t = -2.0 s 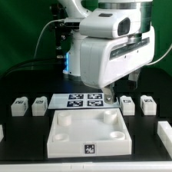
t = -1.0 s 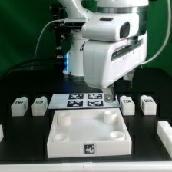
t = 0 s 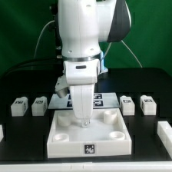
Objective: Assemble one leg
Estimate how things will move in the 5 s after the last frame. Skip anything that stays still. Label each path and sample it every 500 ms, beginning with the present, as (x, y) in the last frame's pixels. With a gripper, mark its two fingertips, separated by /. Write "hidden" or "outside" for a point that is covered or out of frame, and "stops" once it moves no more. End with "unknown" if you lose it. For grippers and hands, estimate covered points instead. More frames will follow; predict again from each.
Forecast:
white square tabletop: (89, 132) (88, 132) (87, 133) (91, 134) (107, 139) (118, 141) (128, 143) stops
gripper: (85, 125)/(85, 112) (85, 122)/(85, 115) (85, 119)/(85, 118) (85, 119)/(85, 118) (105, 125)/(105, 123) (118, 129)/(118, 128) (119, 130)/(119, 128) (120, 135)/(117, 124) (120, 137)/(117, 123) (120, 132)/(119, 119) (136, 109)/(153, 100)

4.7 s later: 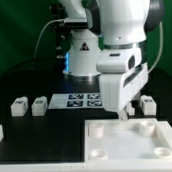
white table leg with tags: (148, 105) (148, 105) (148, 105) (148, 105) (148, 105) (148, 105) (148, 105) (150, 105) (150, 99) (150, 94) (150, 87)
gripper: (123, 124)/(129, 112) (144, 105)/(168, 98) (142, 107)/(169, 104) (140, 99)/(167, 97) (141, 100)/(169, 98) (142, 104)/(168, 103) (141, 108)/(166, 106) (144, 107)/(163, 106) (147, 107)/(159, 107) (147, 107)/(159, 107) (144, 86)/(158, 85)

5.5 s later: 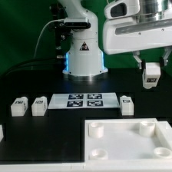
white table leg with tags: (151, 75) (155, 71) (160, 73) (164, 94) (168, 114) (165, 124) (164, 130) (165, 133) stops
gripper: (146, 68)/(160, 66) (148, 55)/(165, 52) (151, 57)/(168, 54) (161, 84)/outside (165, 92)/outside (149, 106)/(167, 103) (157, 110)/outside (154, 116)/(170, 113) (154, 118)/(170, 115) (144, 120)/outside (144, 121)/outside

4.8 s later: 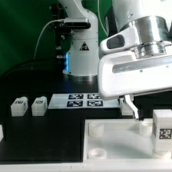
white table leg with tags: (164, 133) (164, 133) (164, 133) (164, 133) (163, 133) (162, 134) (160, 133) (160, 133) (158, 134) (156, 136) (156, 137)
gripper: (144, 120)/outside (151, 117)/outside (144, 118)/outside (146, 123)/outside (151, 124)/outside (154, 123)/outside (154, 121)/(166, 126) (158, 120)/(163, 127) (153, 119)/outside (146, 123)/outside (127, 130)/(167, 125)

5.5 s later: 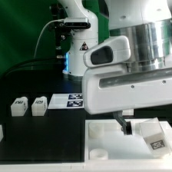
white square tabletop: (128, 143) (124, 142) (127, 143) (128, 143) (128, 143) (127, 142) (127, 142) (127, 142) (127, 142) (125, 142) (127, 143)
white table leg with tags: (156, 139) (155, 139) (155, 137) (157, 135) (162, 134) (167, 133) (167, 134) (167, 134) (164, 133) (160, 133) (163, 135)
gripper: (133, 135)/outside (141, 135)/(166, 133) (148, 133)/(166, 134) (148, 128)/(159, 132) (170, 126)/outside (170, 125)/outside (146, 117)/outside (144, 122)/outside (142, 125)/outside (154, 126)/(169, 130) (161, 126)/(162, 133)

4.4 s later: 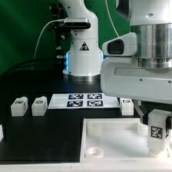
white square tabletop: (124, 142) (127, 143) (128, 143) stops
white table leg with tags: (159, 132) (162, 135) (164, 136) (164, 136) (164, 136) (163, 136) (164, 137) (164, 137) (164, 137) (163, 137) (160, 136)
gripper: (150, 124)/(167, 128) (159, 126)/(162, 133) (160, 124)/(164, 135) (152, 121)/outside (144, 126)/outside (157, 126)/outside (165, 127)/(168, 134) (170, 126)/(170, 138) (160, 123)/outside (145, 126)/outside (147, 129)/(170, 131)

